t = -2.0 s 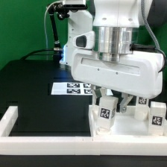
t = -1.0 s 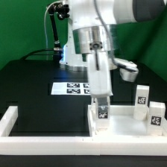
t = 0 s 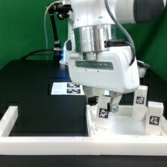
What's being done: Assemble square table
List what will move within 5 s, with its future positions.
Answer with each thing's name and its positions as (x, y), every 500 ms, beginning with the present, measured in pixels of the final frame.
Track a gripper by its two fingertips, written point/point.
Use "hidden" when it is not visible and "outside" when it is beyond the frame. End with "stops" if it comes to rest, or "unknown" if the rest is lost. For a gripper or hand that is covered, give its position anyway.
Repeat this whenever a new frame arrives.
white table leg: (103, 114) (105, 114) (106, 115) (107, 115) (105, 115) stops
gripper: (92, 106)/(112, 111) (94, 106)/(116, 110) (98, 106)/(108, 109) (100, 107)/(100, 111) (101, 107)/(100, 113) (103, 107)/(120, 113) (97, 105)/(127, 109) (104, 107)/(117, 109) (103, 107)/(109, 111) (107, 107)/(107, 113) (98, 106)/(114, 113)

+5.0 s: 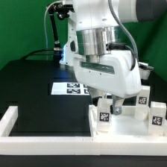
gripper: (98, 106)/(114, 113) (93, 107)/(122, 110) (98, 107)/(116, 110) (103, 107)/(109, 111) (111, 108)/(109, 113) (104, 106)/(125, 113) (91, 106)/(121, 109) (96, 107)/(113, 109) (96, 107)/(107, 110) (101, 105)/(102, 110) (100, 104)/(110, 113)

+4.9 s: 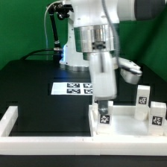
gripper: (101, 104)/(104, 112) (96, 106)/(118, 113) (91, 108)/(121, 111) (100, 109)/(112, 111) (102, 108)/(108, 112) (106, 106)/(106, 111) (102, 105)/(117, 114) (93, 105)/(121, 110) (90, 108)/(115, 109) (96, 107)/(109, 109) (103, 108)/(109, 112)

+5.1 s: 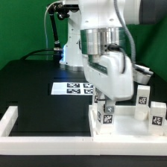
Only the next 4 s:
white table leg: (106, 118) (104, 118) (104, 118) (104, 118) (104, 118) (104, 118) (101, 117) (100, 117) (100, 117)
gripper: (104, 108)/(108, 112) (105, 108)/(105, 112) (110, 107)/(110, 114) (109, 108)/(125, 115) (90, 113)/(120, 116) (97, 113)/(112, 116) (95, 112)/(107, 115) (92, 110)/(103, 115) (88, 87)/(108, 91)

